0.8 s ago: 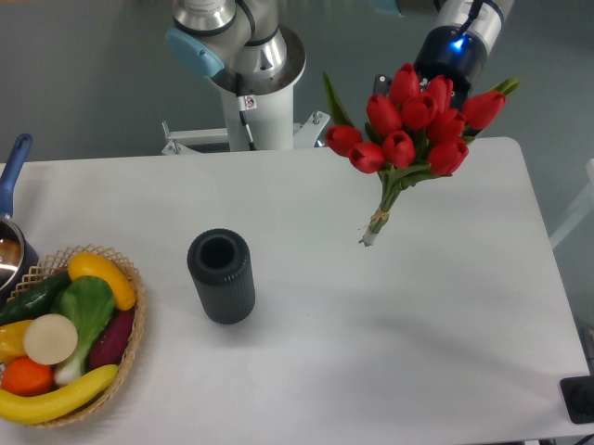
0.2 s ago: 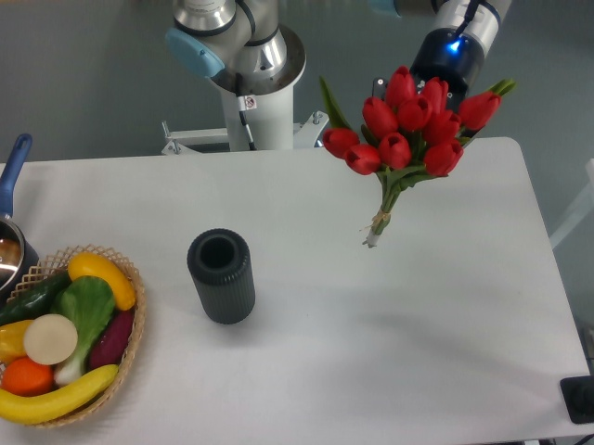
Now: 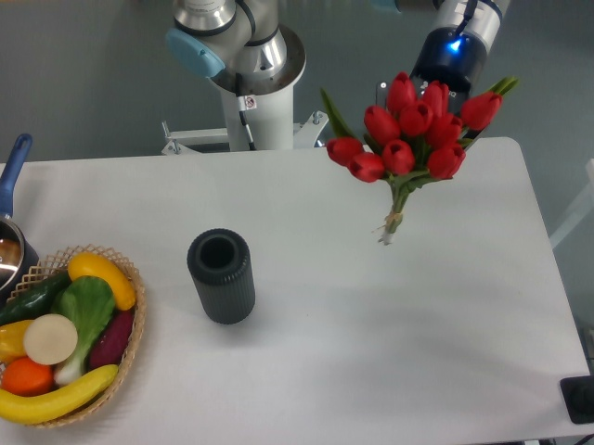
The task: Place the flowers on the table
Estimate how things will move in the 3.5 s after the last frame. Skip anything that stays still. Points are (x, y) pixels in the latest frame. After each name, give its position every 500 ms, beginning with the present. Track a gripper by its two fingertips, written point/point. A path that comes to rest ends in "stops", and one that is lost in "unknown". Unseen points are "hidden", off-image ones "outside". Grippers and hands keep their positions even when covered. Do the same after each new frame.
red tulip bouquet: (411, 148) (405, 167) (388, 211) (374, 239) (360, 266) (359, 281) (360, 286) (360, 286)
gripper: (418, 182)/(383, 169) (432, 181)/(399, 176) (417, 210)/(391, 202) (402, 241)/(382, 227) (380, 267)/(362, 252) (390, 284)/(354, 253) (436, 244)/(390, 220) (472, 176)/(427, 151)

